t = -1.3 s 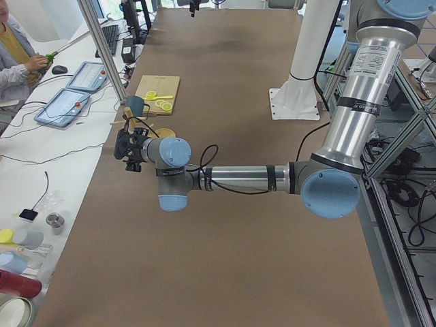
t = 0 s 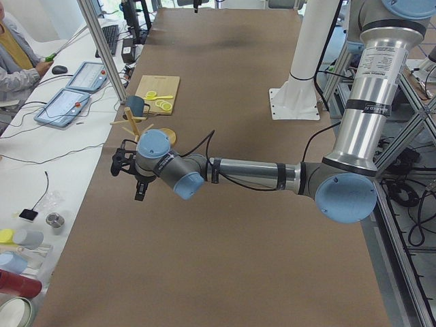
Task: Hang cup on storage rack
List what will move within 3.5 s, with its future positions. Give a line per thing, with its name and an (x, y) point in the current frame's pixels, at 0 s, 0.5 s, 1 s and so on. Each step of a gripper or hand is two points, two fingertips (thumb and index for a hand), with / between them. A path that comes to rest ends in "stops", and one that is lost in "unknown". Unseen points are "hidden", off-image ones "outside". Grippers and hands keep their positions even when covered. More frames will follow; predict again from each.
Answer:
reacher tool with green handle: (70, 42) (61, 41) (52, 40) (48, 40) (48, 42) (37, 34) (33, 32) (43, 39)
hand on the left: (49, 63)/(52, 63) (42, 73)/(45, 74) (35, 83)/(37, 85) (32, 84)/(34, 87) (34, 78)/(38, 80) (31, 68)/(35, 72) (31, 64)/(35, 68) (38, 65)/(42, 70)
hand on the right: (46, 59)/(48, 63) (46, 61)/(47, 66) (46, 63)/(46, 68) (45, 62)/(43, 67) (41, 59)/(38, 65) (44, 61)/(43, 66) (46, 63)/(47, 67) (46, 63)/(48, 68)
robot's left gripper: (139, 196)/(145, 175) (154, 198)/(158, 178) (175, 209)/(179, 187) (191, 223)/(193, 201) (196, 227)/(197, 204) stops
robot's right gripper: (196, 12)/(200, 5) (203, 10)/(206, 3) (213, 8)/(215, 2) stops

